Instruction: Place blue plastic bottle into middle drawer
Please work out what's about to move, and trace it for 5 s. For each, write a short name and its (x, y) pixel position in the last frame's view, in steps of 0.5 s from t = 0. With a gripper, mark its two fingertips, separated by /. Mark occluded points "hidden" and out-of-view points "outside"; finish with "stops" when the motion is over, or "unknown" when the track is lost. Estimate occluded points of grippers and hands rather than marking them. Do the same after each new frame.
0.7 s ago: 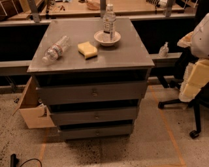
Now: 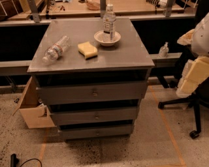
clear plastic bottle with white and dark blue label: (109, 24) (109, 24) (109, 24) (109, 24) (109, 24) (109, 24) (109, 24) (109, 24) (107, 24) (108, 21) (114, 12)
robot gripper with yellow fingers: (180, 95)/(178, 42) (167, 79)/(171, 35) (154, 64)/(164, 29) (140, 50)/(156, 22) (132, 45)/(151, 19) (127, 43)/(147, 18) (116, 38)/(134, 17) (105, 33)/(121, 15) (99, 28)/(112, 15) (99, 21)/(108, 14) (106, 9)/(114, 5)

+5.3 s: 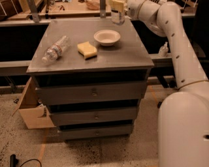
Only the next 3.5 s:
clear plastic bottle with white and dark blue label: (118, 7) (125, 15) (133, 23) (128, 31) (124, 36) stops
robot gripper with yellow fingers: (110, 2)/(118, 0) (117, 10)/(126, 7) (124, 19)/(134, 14) (120, 28)/(129, 22) (117, 34)/(127, 28) (116, 36)/(127, 29) (116, 37)/(127, 30) (116, 38)/(127, 31)

